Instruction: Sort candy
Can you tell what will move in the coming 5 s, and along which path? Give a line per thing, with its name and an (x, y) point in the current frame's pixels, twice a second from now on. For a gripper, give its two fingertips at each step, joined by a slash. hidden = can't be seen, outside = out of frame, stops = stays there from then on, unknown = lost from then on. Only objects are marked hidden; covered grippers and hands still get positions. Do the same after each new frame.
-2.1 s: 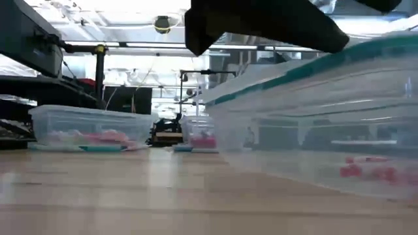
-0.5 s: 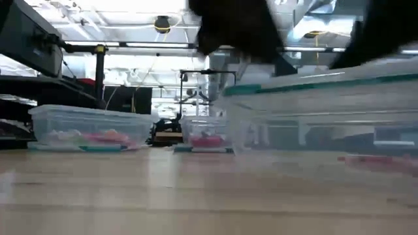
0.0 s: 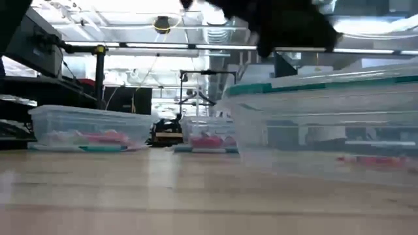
clear candy box with teal-rimmed lid: (336, 124) (335, 124) (330, 119) (330, 119) (330, 119) (330, 119) (330, 119) (327, 116) (323, 111) (318, 109) (316, 109)
robot's left gripper: (340, 24)/(346, 13) (364, 89)/(374, 79) (386, 36)/(400, 25) (376, 33)/(378, 31) (401, 21)/(401, 21) (379, 63)/(379, 63) (375, 76)/(375, 76) (376, 77)/(376, 77) (408, 34)/(408, 34) outside outside

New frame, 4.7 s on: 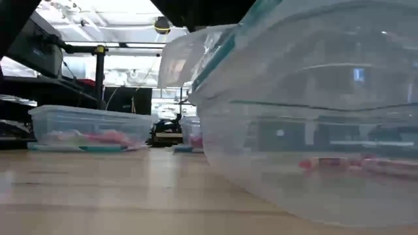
clear candy box with teal-rimmed lid: (316, 109) (316, 109) (315, 109) (306, 109) (293, 108) (297, 108) (304, 109) (308, 111) (326, 118) (322, 121) (315, 124)
robot's left gripper: outside outside outside outside outside outside (376, 8)/(376, 8) outside (281, 35)/(281, 35) (280, 26)/(280, 26) (321, 99)/(321, 99)
robot's right gripper: outside outside outside outside (415, 138)/(416, 142) (409, 128)/(409, 129) (407, 39)/(401, 54) (368, 82)/(355, 96) (345, 121)/(345, 121) (322, 120)/(322, 120) (313, 129)/(313, 129)

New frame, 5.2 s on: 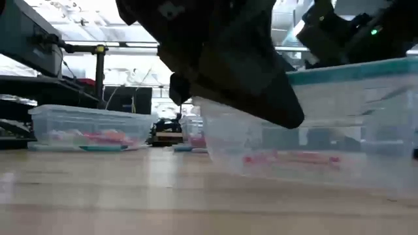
clear candy box with teal-rimmed lid: (312, 125) (315, 125) (321, 125) (321, 125) (310, 120) (279, 121) (272, 121) (274, 116) (269, 108) (281, 112) (281, 112)
robot's left gripper: (309, 104)/(309, 104) (312, 102)/(312, 102) outside (335, 79)/(335, 79) (315, 95)/(315, 95) (280, 62)/(280, 62) (281, 86)/(281, 86) (286, 98)/(286, 98) (301, 113)/(301, 113) (301, 58)/(301, 58) (226, 71)/(226, 71)
robot's right gripper: (297, 130)/(297, 130) (302, 115)/(302, 115) (319, 55)/(319, 55) (354, 113)/(354, 113) (375, 122)/(375, 122) (408, 83)/(408, 83) (402, 116)/(402, 116) (354, 143)/(354, 143) (329, 146)/(329, 146) (353, 90)/(353, 90) (330, 21)/(330, 21)

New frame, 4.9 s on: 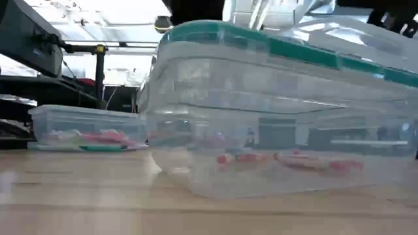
clear candy box with teal-rimmed lid: (281, 112) (281, 112) (320, 124) (342, 127) (338, 127) (333, 127) (332, 120) (329, 101) (331, 102) (341, 116) (331, 107)
robot's left gripper: (244, 56)/(244, 56) (195, 114)/(195, 114) (215, 113)/(215, 113) (231, 100)/(231, 100) (232, 98)/(232, 98) (239, 98)/(239, 98) (244, 102)/(244, 102) (280, 110)/(280, 110) (275, 117)/(276, 117) (277, 115)/(277, 115) (298, 120)/(298, 120)
robot's right gripper: (337, 2)/(337, 2) (324, 83)/(324, 83) (334, 109)/(334, 109) (355, 40)/(355, 40) (289, 90)/(289, 90) (262, 110)/(262, 110) (260, 119)/(260, 119) (262, 128)/(262, 128) (267, 117)/(267, 117) (336, 99)/(336, 99) (295, 136)/(295, 136)

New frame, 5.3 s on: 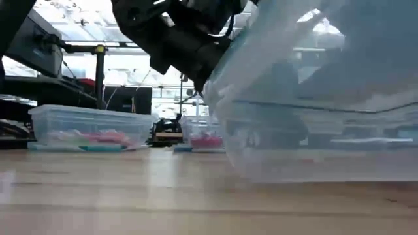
clear candy box with teal-rimmed lid: (323, 97) (323, 97) (341, 112) (347, 119) (346, 118) (348, 124) (347, 128) (346, 129) (325, 129) (315, 129) (308, 129)
robot's left gripper: (321, 106)/(321, 106) (316, 106)/(316, 106) (284, 100)/(284, 100) (278, 42)/(278, 42) (291, 15)/(291, 15) (306, 91)/(306, 91) (346, 59)/(346, 59) (230, 71)/(230, 71) (248, 114)/(248, 114) (260, 111)/(260, 111) (261, 109)/(261, 109)
robot's right gripper: (292, 137)/(292, 137) (290, 139)/(290, 139) (314, 68)/(314, 68) outside outside (388, 126)/(388, 126) (319, 81)/(319, 81) (301, 81)/(301, 81) (265, 119)/(265, 119) (262, 131)/(262, 131) (259, 126)/(259, 126)

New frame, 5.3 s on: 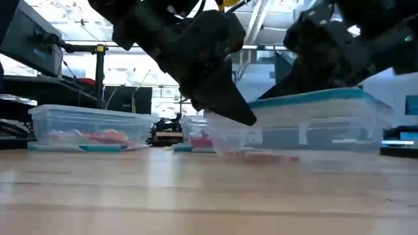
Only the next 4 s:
clear candy box with teal-rimmed lid: (304, 129) (324, 130) (323, 129) (304, 127) (289, 125) (284, 126) (264, 127) (254, 127) (319, 131)
robot's left gripper: (257, 112)/(257, 112) outside (283, 101)/(283, 101) (301, 57)/(301, 57) (308, 107)/(308, 107) (316, 134)/(316, 134) (317, 84)/(317, 84) (236, 29)/(236, 29) (194, 63)/(194, 63)
robot's right gripper: (261, 113)/(261, 113) (312, 80)/(312, 80) (357, 127)/(357, 127) (351, 128)/(351, 128) (328, 143)/(328, 143) (317, 154)/(317, 154) (360, 123)/(360, 123) (260, 60)/(260, 60) (317, 120)/(317, 120)

